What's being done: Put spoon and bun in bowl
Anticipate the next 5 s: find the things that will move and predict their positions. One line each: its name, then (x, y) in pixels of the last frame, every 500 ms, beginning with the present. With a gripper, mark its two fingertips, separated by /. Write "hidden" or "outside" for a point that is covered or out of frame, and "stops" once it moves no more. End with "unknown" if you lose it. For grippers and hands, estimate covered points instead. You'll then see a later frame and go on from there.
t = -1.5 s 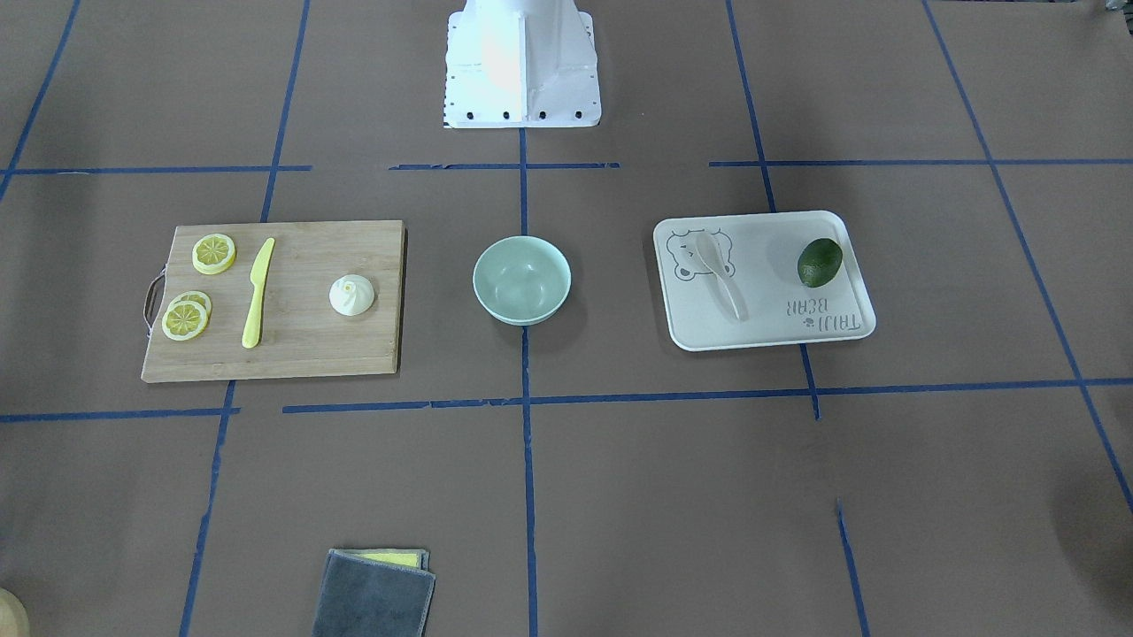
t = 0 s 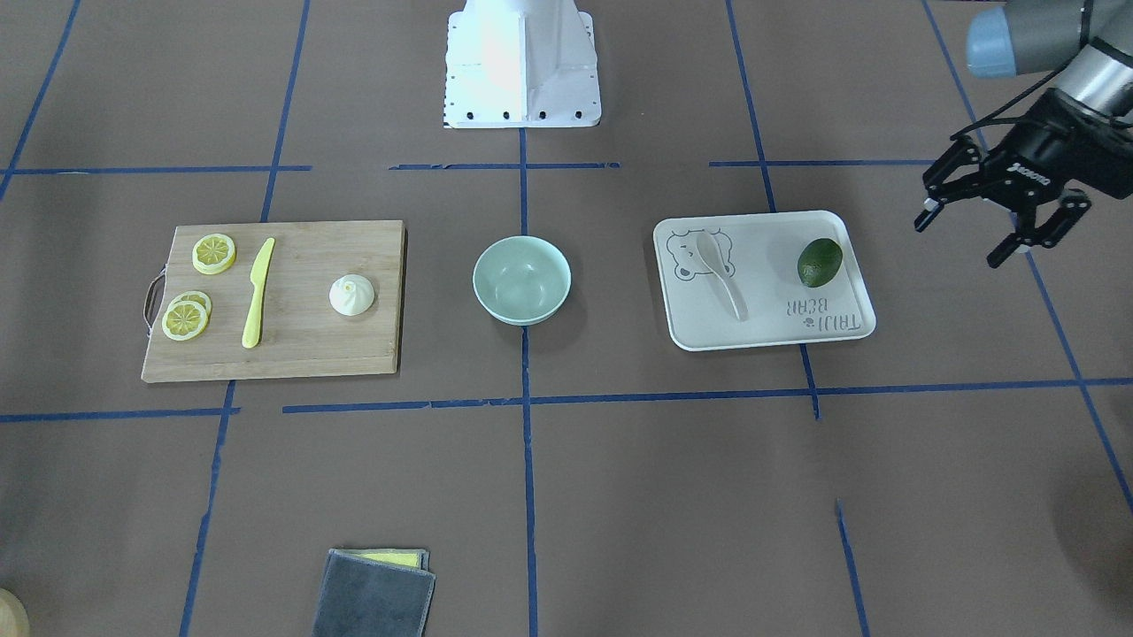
white spoon: (719, 271) (719, 271) (719, 271) (719, 271) (721, 272) (723, 273) (715, 274) (666, 271) (611, 277) (551, 292) (541, 294)
robot's left gripper: (990, 264)/(920, 231) (872, 265)/(812, 257) (779, 293)/(742, 298) (753, 292)/(719, 297) (745, 286)/(711, 291) (744, 287)/(717, 292) (734, 289)/(725, 290) (694, 279)/(684, 282) (603, 291)/(594, 296) (561, 294)/(546, 302) (599, 265)/(550, 276)

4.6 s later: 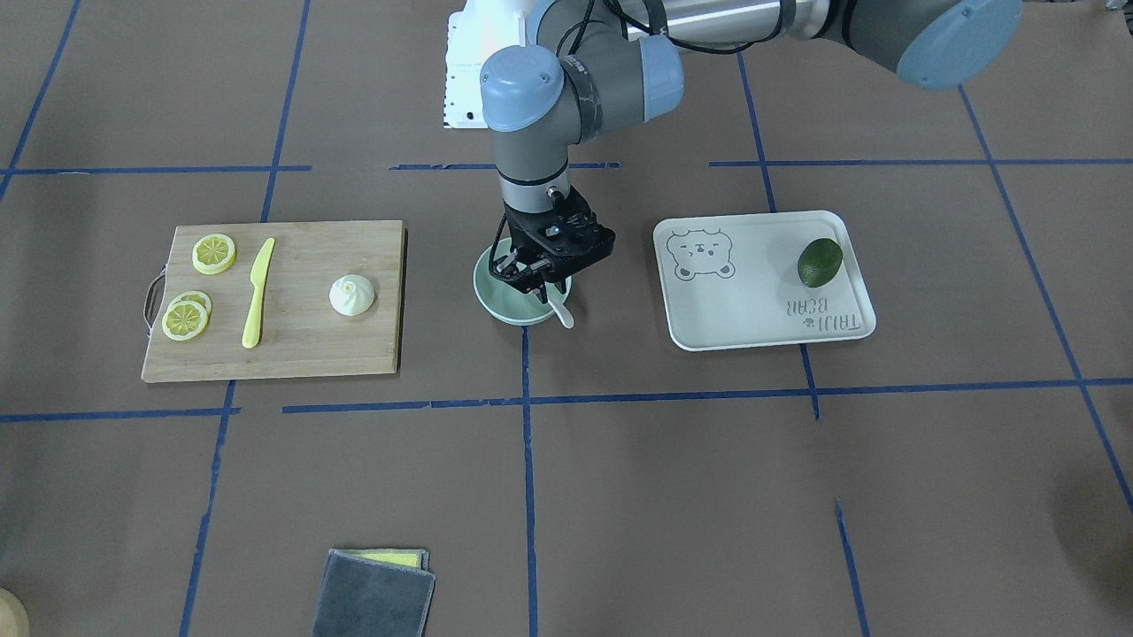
white round bun: (352, 296) (352, 296) (352, 296) (352, 296) (352, 296) (352, 296) (352, 296) (352, 296) (374, 291) (464, 270) (511, 265)
robot's left gripper: (561, 293)/(545, 301) (616, 258)/(557, 268) (772, 279)/(696, 268) (1049, 290)/(964, 269) outside outside stops
robot's right gripper: outside outside outside (98, 258)/(18, 292) (254, 237)/(180, 265) (341, 233)/(271, 253) (365, 264)/(307, 277) (369, 281)/(320, 291) (359, 286)/(349, 289) (450, 259)/(442, 260) (528, 253)/(519, 253)

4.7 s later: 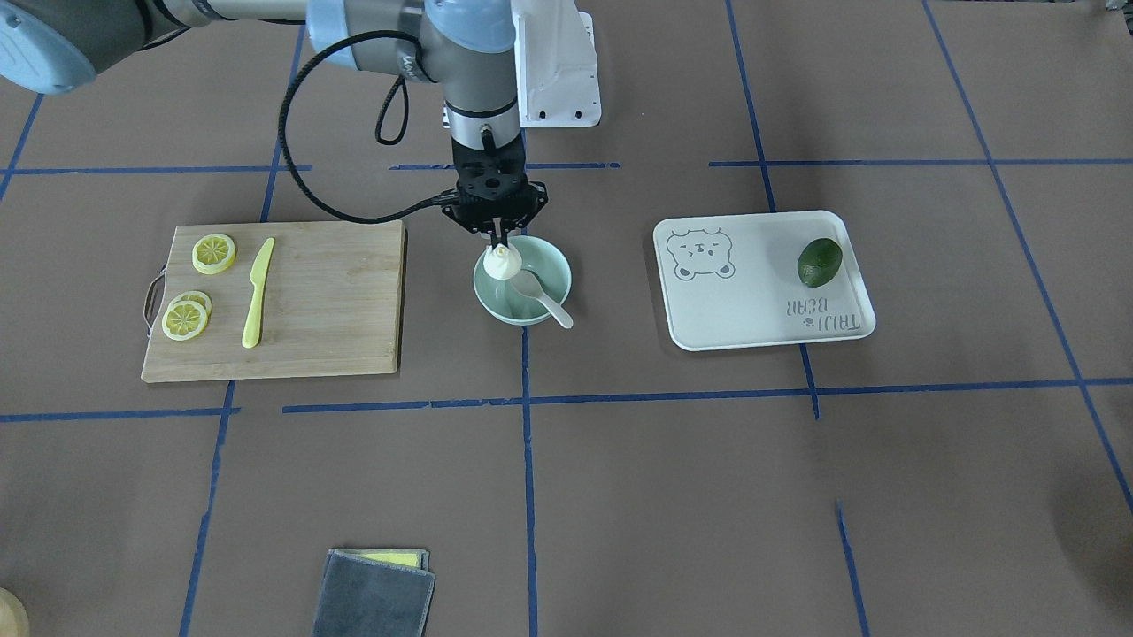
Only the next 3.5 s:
white round bun: (503, 262) (517, 267) (526, 271) stops
robot's right gripper: (500, 251)/(493, 252) (534, 251)/(512, 253) (505, 241)/(438, 251) (317, 260)/(237, 286) (40, 261)/outside outside outside outside

